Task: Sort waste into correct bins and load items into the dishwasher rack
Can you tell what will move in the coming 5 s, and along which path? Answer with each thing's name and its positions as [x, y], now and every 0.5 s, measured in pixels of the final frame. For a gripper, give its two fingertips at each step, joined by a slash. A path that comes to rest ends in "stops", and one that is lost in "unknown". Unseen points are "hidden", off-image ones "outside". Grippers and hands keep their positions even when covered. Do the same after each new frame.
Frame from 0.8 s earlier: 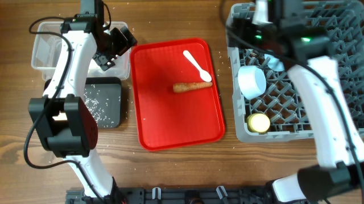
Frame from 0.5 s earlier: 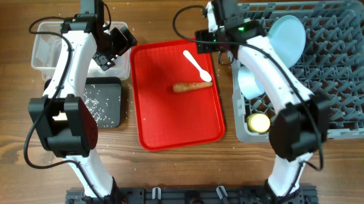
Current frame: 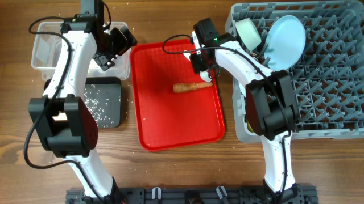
white plastic spoon: [198, 66] [234, 72] [269, 79] [273, 84] [270, 83] stops
orange carrot: [192, 87] [193, 92] [194, 98] [195, 100] [195, 100] [195, 100] [195, 101] [195, 102] [194, 99] [191, 97] [163, 81]
robot's left gripper: [115, 62]/[135, 45] [115, 62]/[135, 45] [115, 62]/[135, 45] [115, 62]/[135, 45] [115, 61]/[135, 43] [181, 67]/[203, 77] [184, 93]/[194, 108] [187, 97]/[196, 112] [184, 96]/[193, 106] [185, 98]/[188, 102] [172, 80]/[175, 83]
robot's right gripper: [195, 67]/[206, 64] [199, 69]/[201, 68] [277, 58]/[279, 58] [274, 73]/[291, 76] [219, 61]/[237, 58] [265, 51]/[285, 54] [265, 53]/[285, 57] stops

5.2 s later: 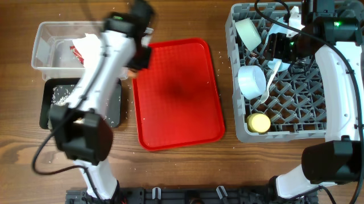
orange carrot: [138, 67] [59, 93] [83, 101] [83, 98] [81, 98] [81, 98] hidden hidden hidden [81, 98] [81, 98]
robot's left gripper: [136, 65]/[141, 66] [58, 96]/[62, 92] [74, 110]/[85, 96] [73, 72]/[95, 49] [97, 63]/[118, 40] [98, 63]/[118, 40] [98, 63]/[118, 40] [106, 51]/[130, 34] [89, 94]/[115, 84] [91, 111]/[117, 105] [91, 111]/[116, 105]
robot's right gripper: [264, 54]/[285, 57] [263, 52]/[287, 56] [263, 52]/[287, 56] [261, 53]/[296, 50] [282, 67]/[326, 60] [253, 104]/[285, 97] [255, 106]/[286, 102] stops

